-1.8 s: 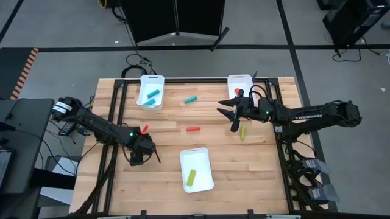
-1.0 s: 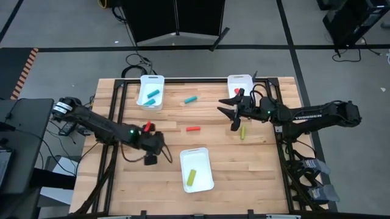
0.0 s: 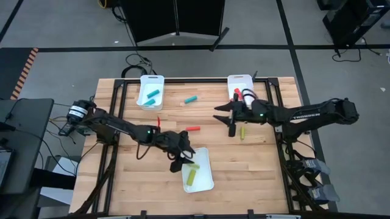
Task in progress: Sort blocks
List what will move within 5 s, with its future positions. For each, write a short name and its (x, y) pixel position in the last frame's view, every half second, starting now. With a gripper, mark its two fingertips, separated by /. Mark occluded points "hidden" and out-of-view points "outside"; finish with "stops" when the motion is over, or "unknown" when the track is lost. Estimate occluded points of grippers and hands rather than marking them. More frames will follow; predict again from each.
red block: (193, 128) (193, 128) (193, 128) (202, 118) (217, 101) (232, 84) hidden hidden hidden hidden hidden
robot's left gripper: (195, 153)/(194, 163) (188, 131)/(187, 144) (174, 119)/(176, 131) (173, 117)/(175, 128) (173, 109)/(177, 119) (178, 102)/(183, 109) (188, 89)/(193, 95) (191, 92)/(195, 98) (187, 95)/(191, 101) (186, 97)/(190, 105) (186, 100)/(189, 104)
robot's right gripper: (213, 115)/(215, 108) (202, 128)/(202, 119) (197, 132)/(197, 124) (197, 132)/(197, 127) (197, 113)/(197, 111) (233, 87)/(235, 85) (239, 90)/(245, 86) (228, 93)/(235, 87) (222, 96)/(228, 91) stops

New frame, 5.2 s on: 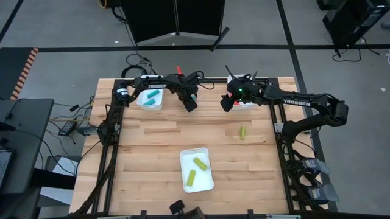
teal block: (193, 97) (174, 89) (156, 81) hidden hidden hidden hidden hidden hidden hidden hidden
green block: (243, 133) (243, 133) (243, 133) (243, 133) (243, 133) hidden hidden hidden (204, 139) (199, 152) (197, 164)
robot's left gripper: (188, 101)/(189, 103) (188, 89)/(190, 90) (154, 88)/(155, 89) (150, 89)/(158, 93) (168, 89)/(174, 95) (174, 96)/(179, 103) (175, 96)/(180, 104) (175, 96)/(180, 103) (175, 96)/(180, 103) (175, 94)/(180, 102) (171, 94)/(177, 102)
robot's right gripper: (221, 97)/(227, 91) (221, 99)/(226, 93) (216, 104)/(221, 98) (215, 114)/(219, 106) (234, 126)/(241, 120) (240, 130)/(250, 127) (240, 132)/(249, 130) (240, 133)/(243, 131) (214, 134)/(216, 131) (196, 159)/(196, 155) (196, 162)/(194, 151)

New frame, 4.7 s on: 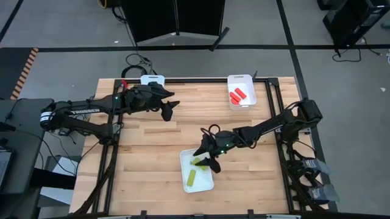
green block: (196, 161) (197, 165) (199, 170) stops
robot's left gripper: (174, 94)/(179, 101) (167, 97)/(171, 106) (161, 114)/(162, 117) (160, 123)/(160, 123) (159, 126)/(159, 126) (159, 123)/(159, 123) (156, 122)/(156, 122) (152, 124)/(152, 124) stops
robot's right gripper: (195, 165)/(194, 156) (202, 152)/(201, 145) (229, 132)/(229, 132) (240, 131)/(240, 130) (247, 129)/(247, 129) (244, 134)/(244, 134) stops

